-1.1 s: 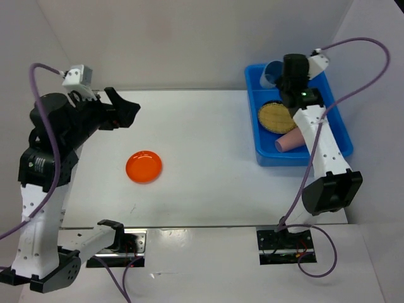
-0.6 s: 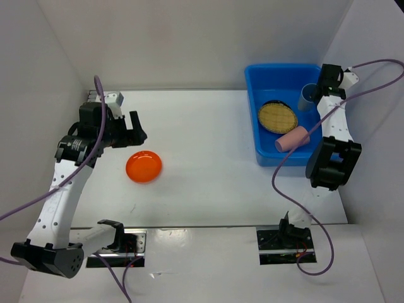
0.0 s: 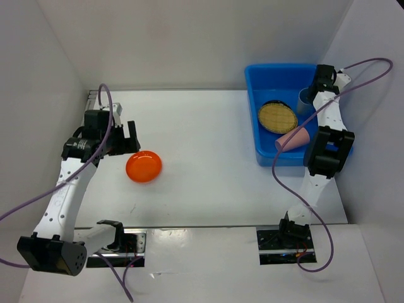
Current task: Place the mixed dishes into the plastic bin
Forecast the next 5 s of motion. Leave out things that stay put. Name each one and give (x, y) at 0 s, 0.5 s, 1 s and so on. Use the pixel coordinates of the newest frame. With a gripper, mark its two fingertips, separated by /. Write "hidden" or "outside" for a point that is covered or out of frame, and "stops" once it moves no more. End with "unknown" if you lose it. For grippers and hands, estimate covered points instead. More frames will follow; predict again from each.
light blue cup: (306, 101) (314, 108) (314, 109) (314, 109) (314, 109) hidden hidden (314, 109) (314, 109) (314, 109) hidden
orange plate: (144, 167) (144, 167) (144, 167) (144, 167) (146, 165) (151, 160) (151, 140) (160, 140) (162, 144) (164, 147) (241, 93)
robot's left gripper: (116, 148)/(139, 146) (117, 152)/(136, 150) (113, 161)/(124, 157) (122, 166)/(130, 163) (128, 169)/(133, 166) (134, 162)/(134, 162) (134, 142)/(134, 142) (142, 141)/(142, 141) (147, 145)/(147, 145) (146, 151)/(154, 146) (139, 133)/(149, 132)
robot's right gripper: (317, 104)/(317, 104) (310, 87)/(324, 100) (291, 44)/(309, 59) (276, 45)/(295, 58) (259, 37)/(281, 49) (267, 37)/(290, 52) (239, 114)/(257, 119) (186, 142)/(202, 144) (169, 141)/(177, 141) (169, 142)/(170, 142) (230, 99)/(230, 99)

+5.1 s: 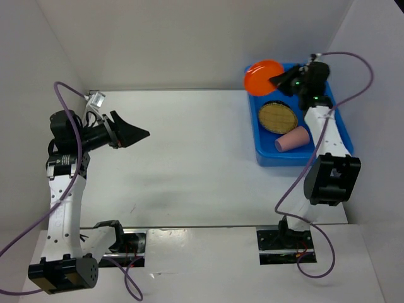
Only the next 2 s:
orange plate: (264, 78) (279, 85) (279, 101) (278, 114) (278, 114)
robot's left gripper: (139, 133)/(148, 132) (140, 135)/(148, 132) (140, 138)/(149, 134) (140, 143)/(149, 142) (144, 150)/(152, 151)
robot's right gripper: (269, 80)/(270, 81) (284, 102)/(284, 103) (282, 104)/(294, 118) (266, 73)/(282, 87) (241, 111)/(256, 119)

